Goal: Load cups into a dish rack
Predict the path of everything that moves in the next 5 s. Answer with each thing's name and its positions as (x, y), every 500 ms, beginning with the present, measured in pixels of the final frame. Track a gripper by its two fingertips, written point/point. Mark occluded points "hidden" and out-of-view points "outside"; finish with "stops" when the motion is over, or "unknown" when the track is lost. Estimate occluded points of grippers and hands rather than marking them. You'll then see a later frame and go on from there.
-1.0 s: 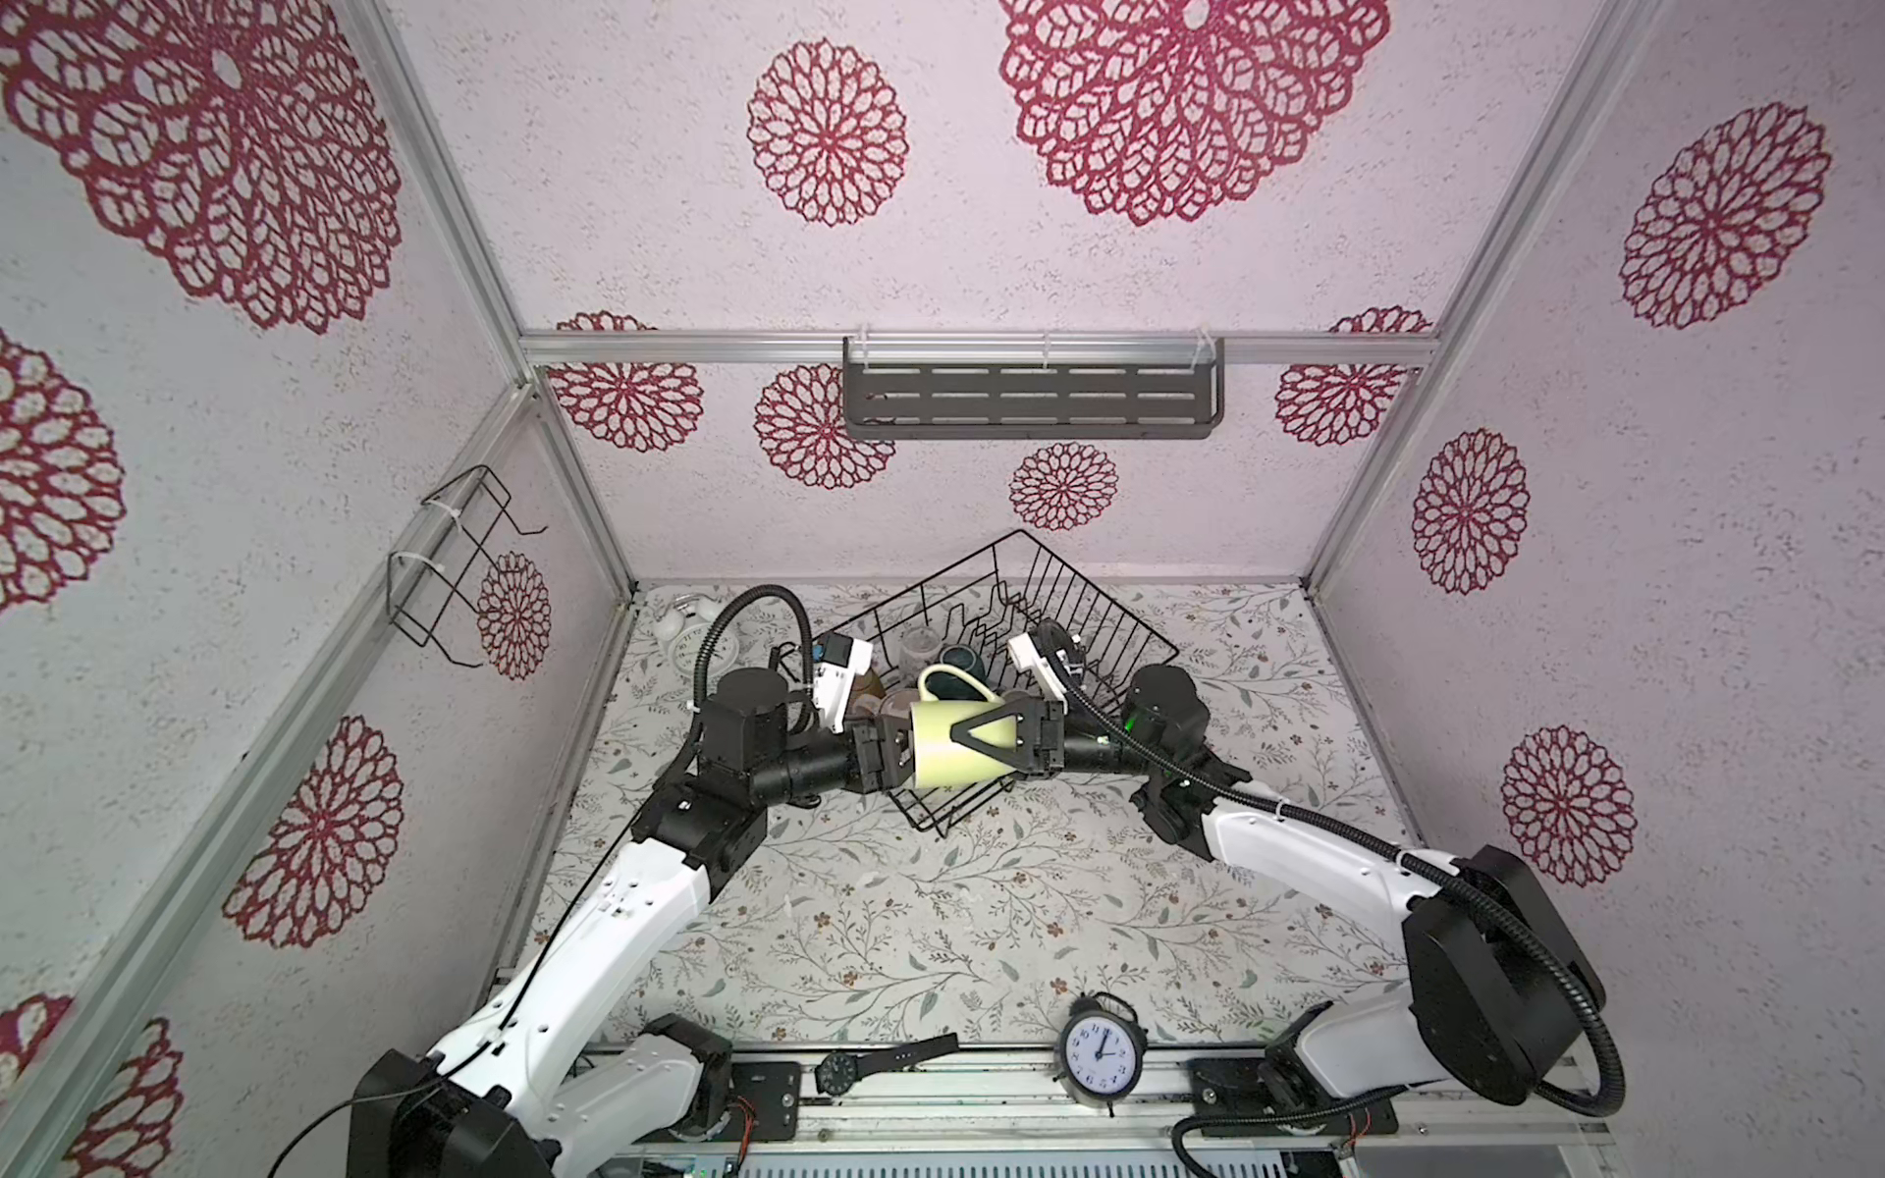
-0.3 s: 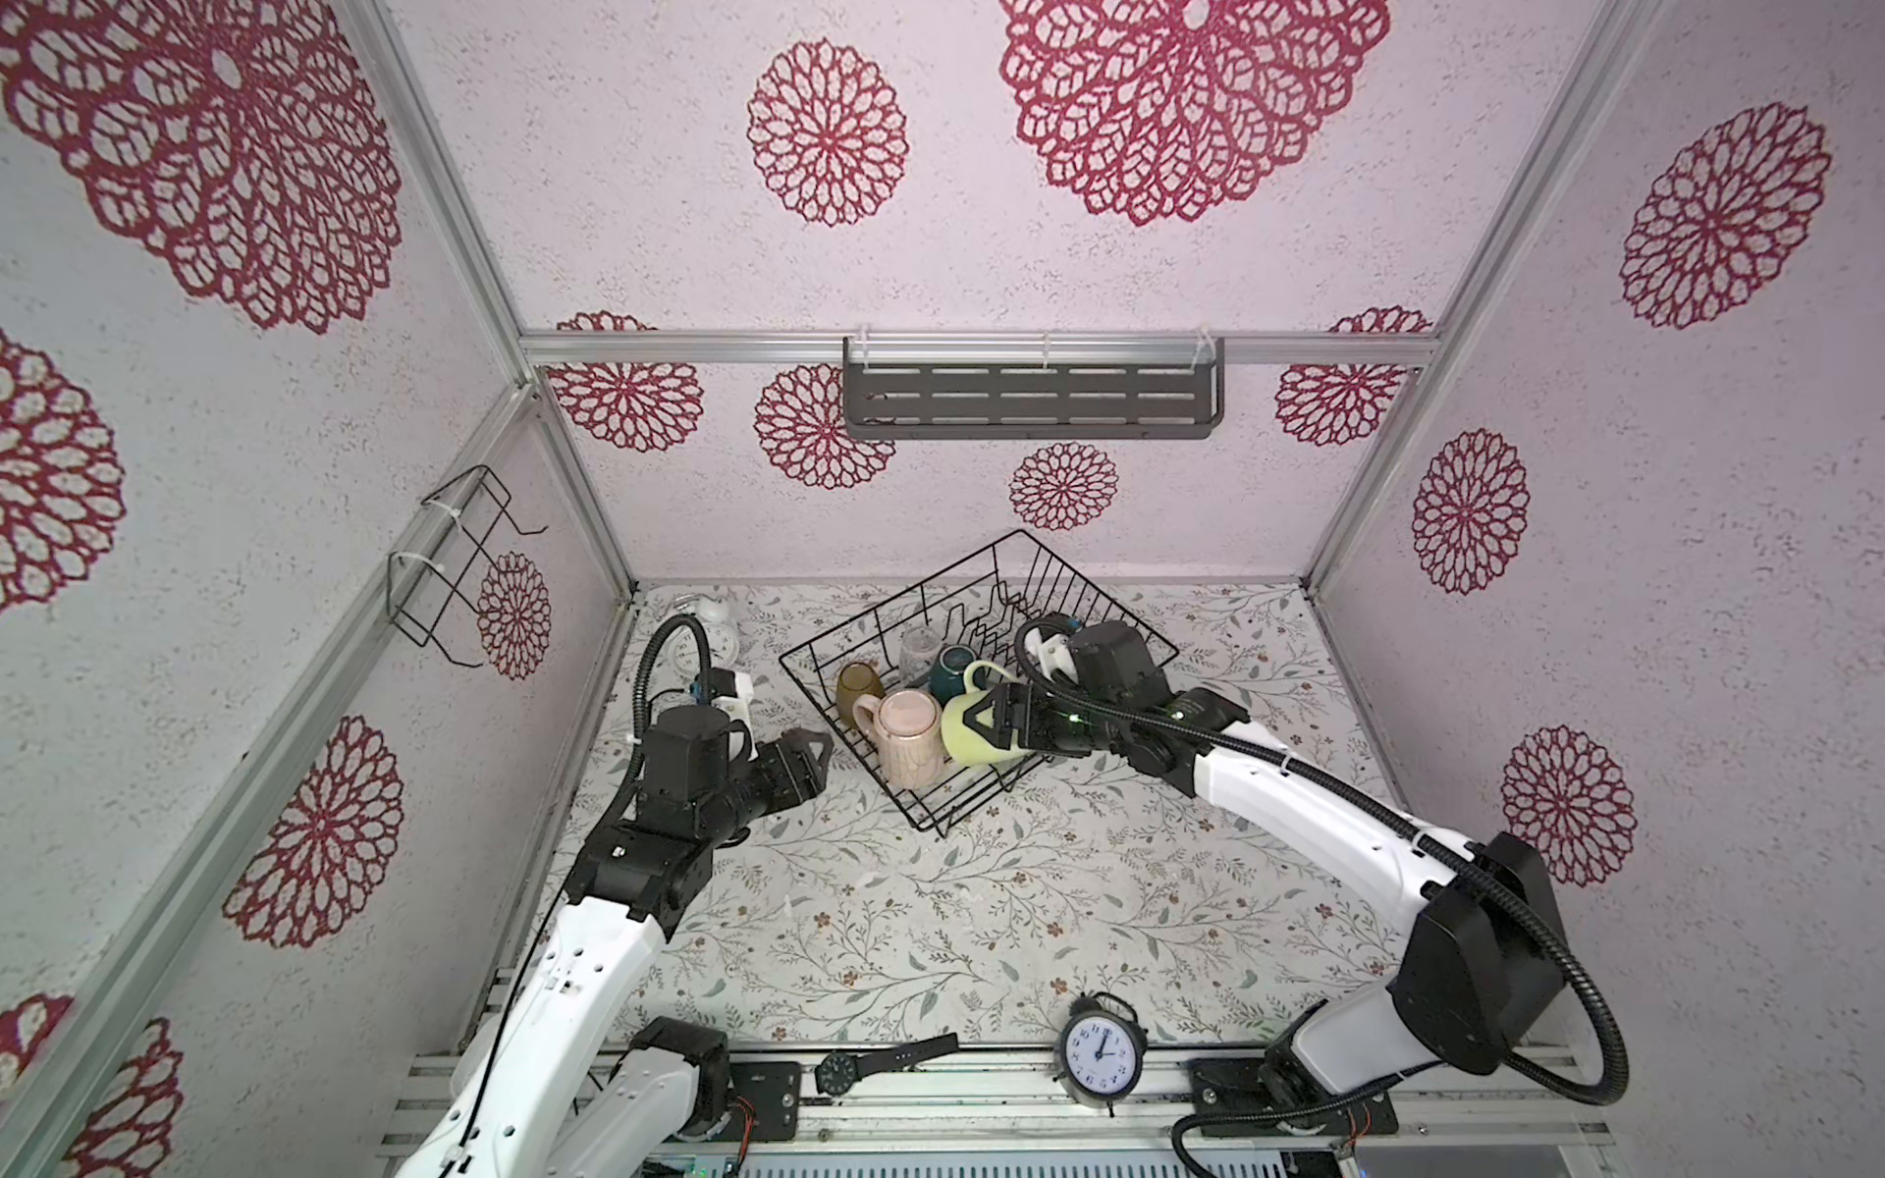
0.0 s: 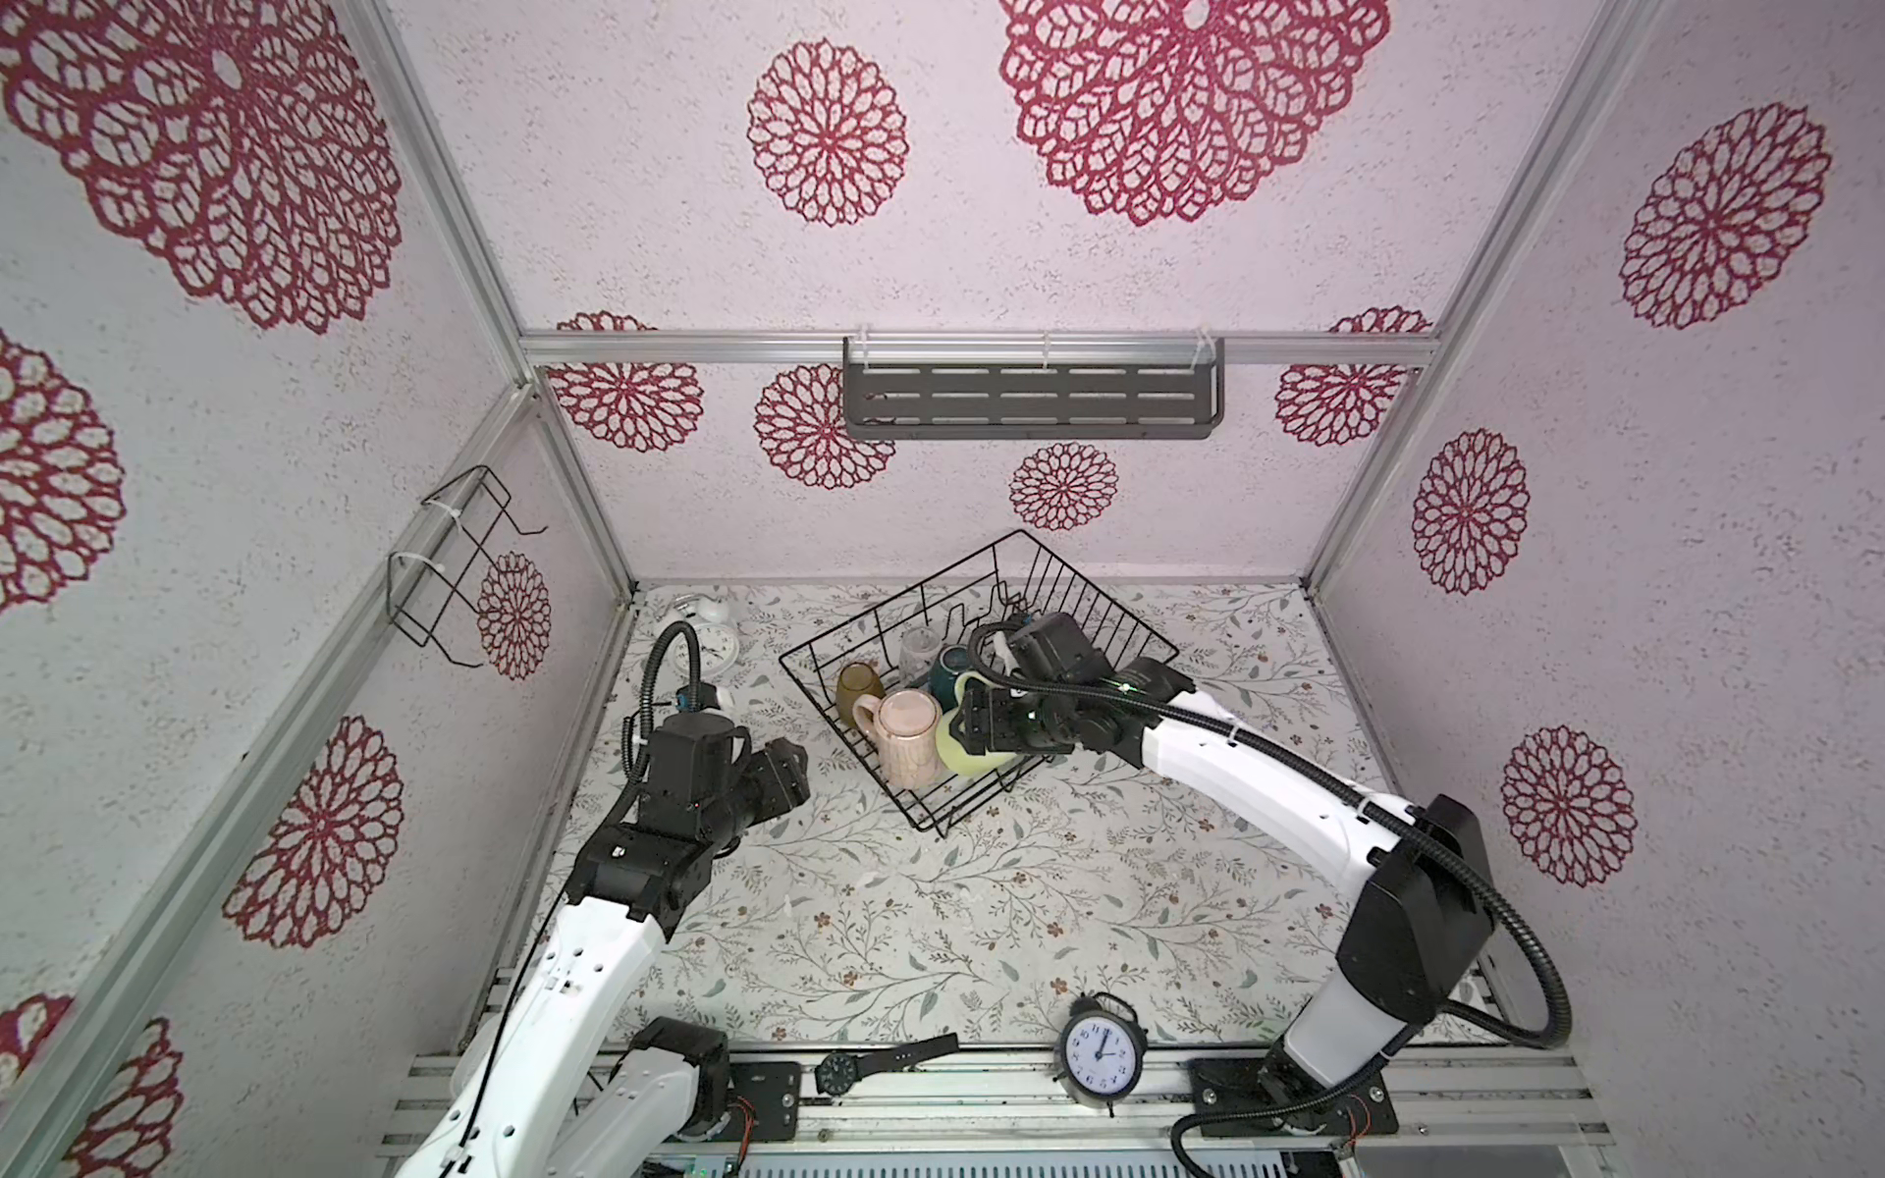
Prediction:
yellow-green mug: (972, 739) (970, 753) (966, 765) (963, 768) (958, 771) stops
robot's left gripper: (752, 775)/(803, 754) (724, 784)/(780, 760) (724, 783)/(781, 760) (733, 781)/(790, 758) (736, 788)/(792, 765) (737, 787)/(793, 763) (738, 787)/(794, 763) (741, 786)/(796, 761) (742, 785)/(798, 761) (742, 785)/(797, 761) (715, 782)/(779, 754)
robot's right gripper: (956, 728)/(1014, 729) (946, 746)/(1008, 746) (942, 756)/(1004, 754) (940, 759)/(1001, 757) (933, 759)/(992, 758) (929, 758)/(988, 757) (929, 759)/(989, 758) (935, 764)/(993, 763) (933, 770)/(985, 769) (918, 776)/(979, 773) (943, 733)/(1013, 731)

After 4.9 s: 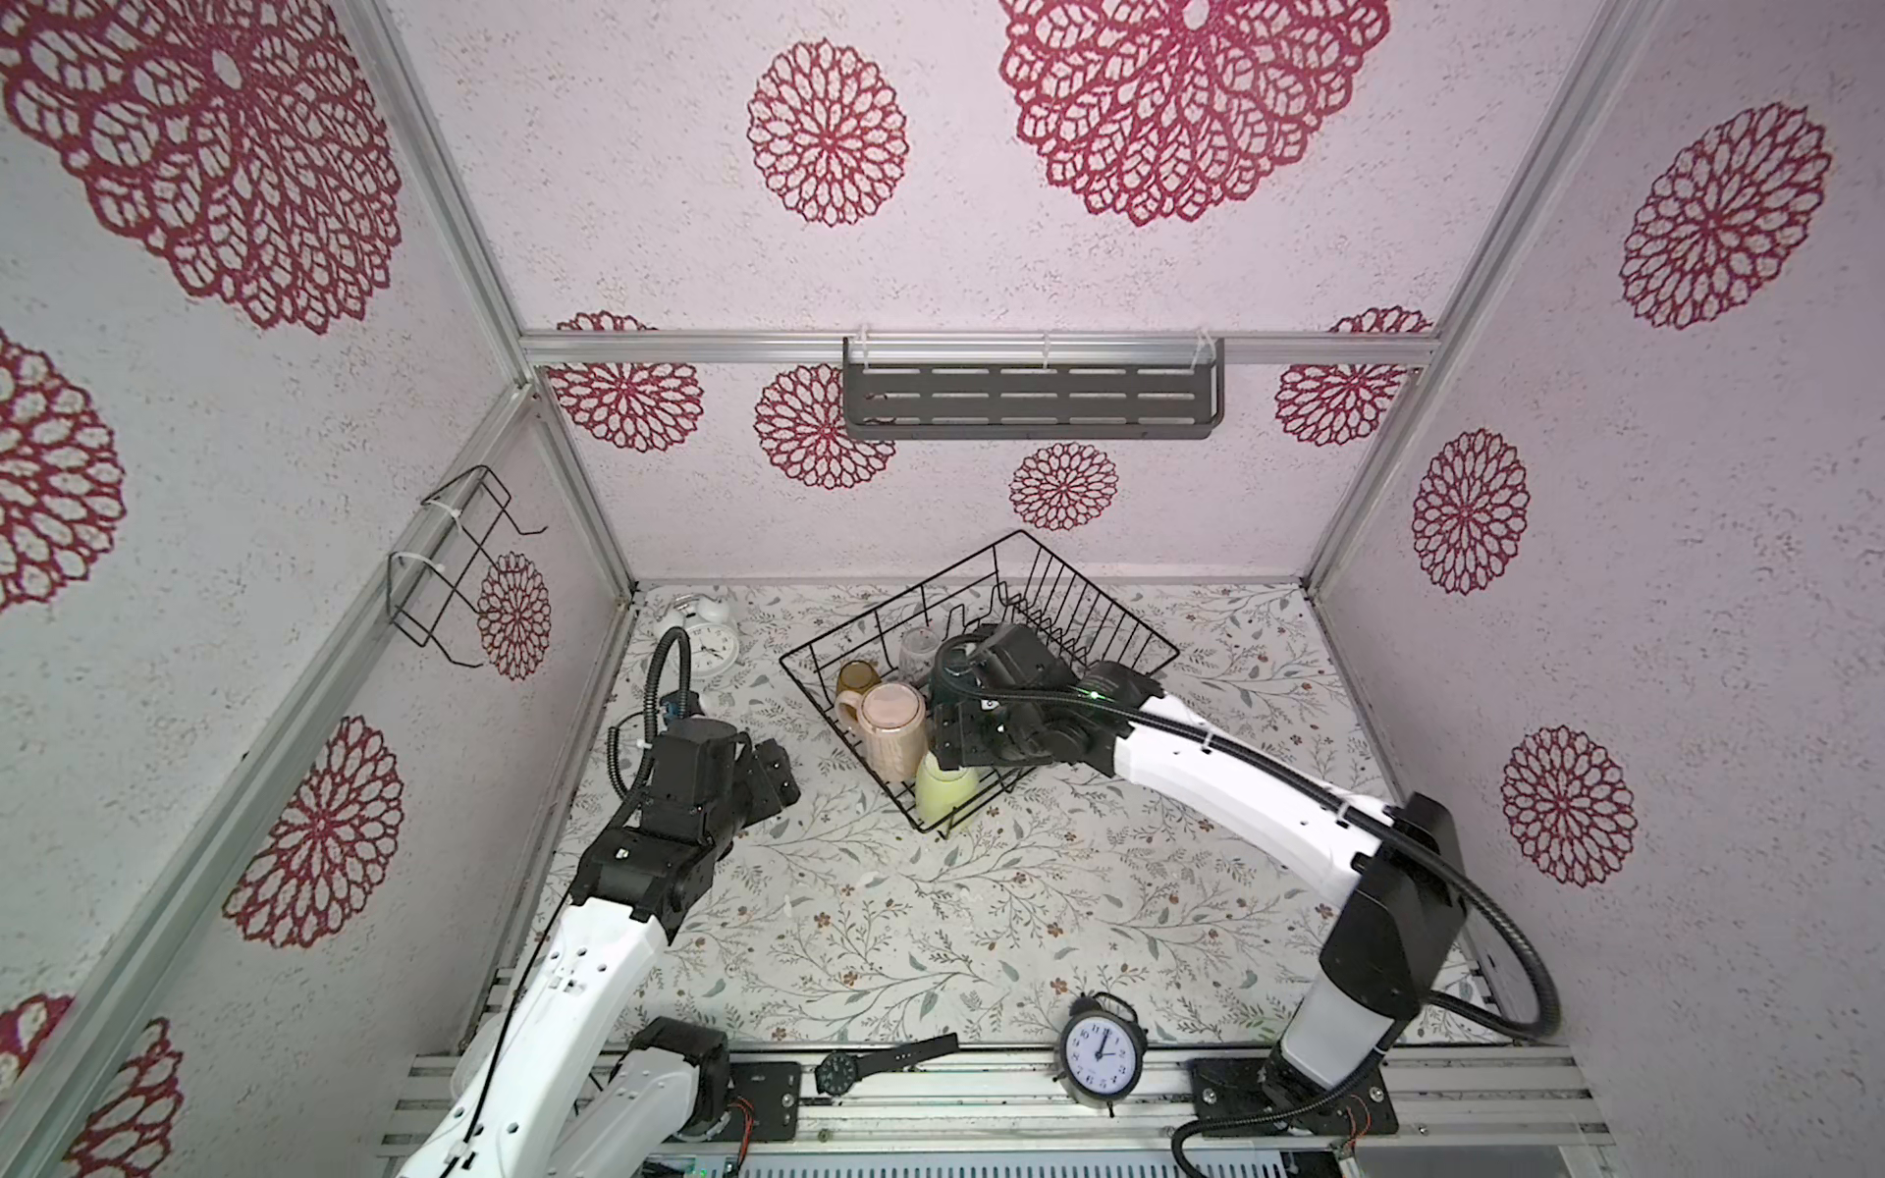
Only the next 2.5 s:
robot's left gripper: (721, 783)/(784, 755) (643, 764)/(726, 725) (605, 770)/(685, 726) (661, 770)/(739, 760) (675, 736)/(749, 729) (663, 730)/(737, 719)
robot's right gripper: (933, 743)/(996, 740) (1149, 660)/(1238, 677) (1265, 757)/(1346, 790) (1220, 764)/(1297, 774) (1213, 743)/(1288, 751) (1213, 743)/(1288, 751)

